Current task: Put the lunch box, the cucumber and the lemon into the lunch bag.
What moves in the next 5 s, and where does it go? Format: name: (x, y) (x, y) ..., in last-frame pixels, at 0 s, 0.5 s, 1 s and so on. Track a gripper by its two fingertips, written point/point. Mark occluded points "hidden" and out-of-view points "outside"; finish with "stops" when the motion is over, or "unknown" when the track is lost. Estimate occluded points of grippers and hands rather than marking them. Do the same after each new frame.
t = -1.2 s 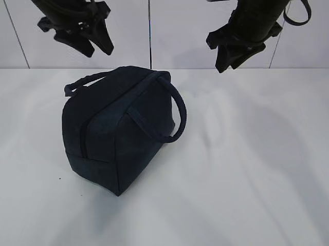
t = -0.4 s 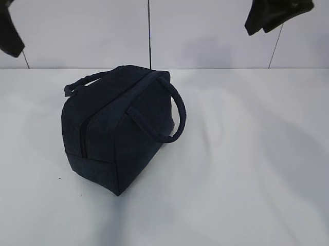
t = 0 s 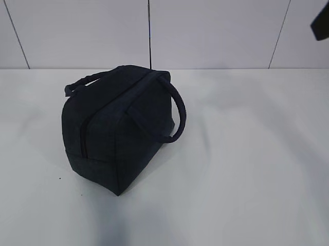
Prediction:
robot's right gripper: (320, 32)/outside outside stops

